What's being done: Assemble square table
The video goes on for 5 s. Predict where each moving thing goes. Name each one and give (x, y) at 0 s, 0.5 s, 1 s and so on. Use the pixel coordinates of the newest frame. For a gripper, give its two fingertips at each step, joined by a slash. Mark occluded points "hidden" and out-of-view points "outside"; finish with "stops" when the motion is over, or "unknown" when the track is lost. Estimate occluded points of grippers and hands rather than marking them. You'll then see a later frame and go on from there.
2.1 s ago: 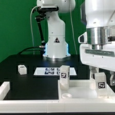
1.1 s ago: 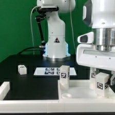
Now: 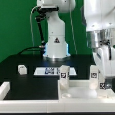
gripper: (104, 81)/(108, 87) (97, 82)/(112, 86) (93, 83)/(113, 85) (98, 83)/(105, 85) (100, 83)/(101, 86) (100, 82)/(109, 86) (95, 82)/outside (97, 83)/(112, 85) (102, 82)/(108, 85) (104, 83)/(106, 87) (98, 83)/(113, 88)

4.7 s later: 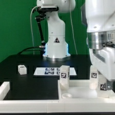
white square tabletop: (85, 91) (85, 91) (85, 91) (85, 91) (85, 91) (85, 91) (85, 91) (85, 91) (85, 91) (84, 90) (82, 89)
white table leg: (103, 86) (104, 86) (104, 86) (104, 86) (104, 86) (104, 87) (103, 86) (103, 86) (103, 86) (102, 86) (100, 86)
white table leg: (65, 77) (65, 77) (65, 77) (65, 77) (65, 77) (65, 77) (65, 77) (65, 77) (65, 77) (65, 76) (65, 74)
white table leg: (94, 77) (94, 77) (94, 77) (94, 77) (94, 77) (94, 77) (94, 77) (94, 77) (94, 77) (94, 76) (94, 75)
gripper: (103, 83)/(108, 87) (97, 83)/(113, 88) (92, 84)/(114, 86) (98, 84)/(106, 86) (99, 83)/(101, 86) (100, 83)/(100, 86) (98, 81)/(109, 87) (94, 83)/outside (99, 84)/(110, 86) (100, 83)/(106, 86) (104, 84)/(103, 87)

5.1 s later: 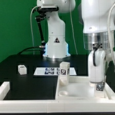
white table leg: (100, 86) (98, 86) stops
white table leg: (65, 74) (64, 74) (64, 76) stops
white table leg: (94, 74) (94, 75) (93, 77) stops
gripper: (103, 84)/(102, 87) (101, 82)/(99, 89) (92, 69)/(89, 76) (91, 69)/(88, 76) (76, 65)/(75, 70) (64, 61)/(68, 64) (54, 60)/(65, 62) (36, 61)/(50, 60) (34, 64)/(49, 62) (20, 67)/(34, 64) (19, 68)/(32, 65)

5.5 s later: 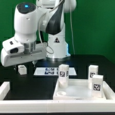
white table leg: (22, 70) (22, 70) (22, 70) (22, 70) (22, 70) (24, 66) (27, 60) (33, 57) (41, 55) (45, 55) (57, 51)
gripper: (17, 70)/(31, 67) (16, 71)/(29, 67) (16, 71)/(29, 68) (15, 71)/(28, 69) (18, 70)/(24, 69) (19, 70)/(25, 69) (24, 59)/(30, 58) (32, 57)/(38, 56) (37, 53)/(45, 53) (40, 51)/(48, 51) (49, 42)/(59, 43)

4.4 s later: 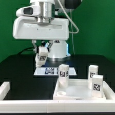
white square tabletop: (79, 90) (79, 90) (79, 90) (79, 90) (79, 90) (79, 90) (79, 90) (78, 90) (78, 90) stops
white table leg: (64, 76) (64, 76) (64, 76) (64, 76) (64, 76) (64, 76) (63, 76) (63, 76) (62, 76) stops
white table leg: (93, 77) (93, 77) (93, 77) (93, 77) (93, 77) (93, 77) (93, 77) (92, 77) (91, 77) (91, 77) (91, 77)
white table leg: (42, 57) (59, 50) (52, 53) (56, 58) (58, 63) (49, 69) (56, 77) (57, 79) (59, 82) (60, 83) (59, 83)
gripper: (37, 53)/(45, 53) (54, 44)/(63, 44) (47, 44)/(56, 45) (57, 52)/(67, 52) (58, 53)/(68, 53) (42, 63)/(51, 63) (50, 68)/(60, 68) (56, 70)/(66, 70) (56, 74)/(65, 74) (55, 77)/(64, 78) (51, 77)/(67, 78)

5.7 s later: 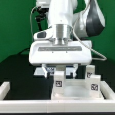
white square tabletop: (77, 90) (77, 90) (77, 90) (77, 90) (77, 90) (77, 90) (77, 90) (77, 89) (77, 89) (77, 90) (79, 90)
white table leg: (95, 86) (95, 86) (95, 86) (95, 86) (96, 86) (95, 86) (96, 85) (97, 84) (97, 84) (98, 84) (100, 84)
white table leg: (61, 77) (61, 77) (61, 77) (61, 77) (61, 77) (61, 76) (59, 77) (57, 77) (57, 77) (58, 77) (59, 77)
white table leg: (90, 77) (90, 77) (90, 77) (90, 77) (90, 77) (90, 77) (88, 76) (85, 75) (85, 75) (86, 75) (87, 75)
white table leg: (59, 84) (59, 84) (59, 84) (59, 84) (58, 83) (58, 83) (60, 84) (62, 84) (62, 84) (63, 85) (64, 85)
gripper: (49, 78)/(70, 78) (50, 80)/(72, 78) (49, 80)/(70, 77) (51, 79)/(71, 78) (54, 79)/(67, 79) (59, 78)/(65, 81) (67, 80)/(68, 83) (60, 79)/(71, 82) (52, 82)/(72, 82) (56, 83)/(70, 83) (61, 83)/(67, 85)

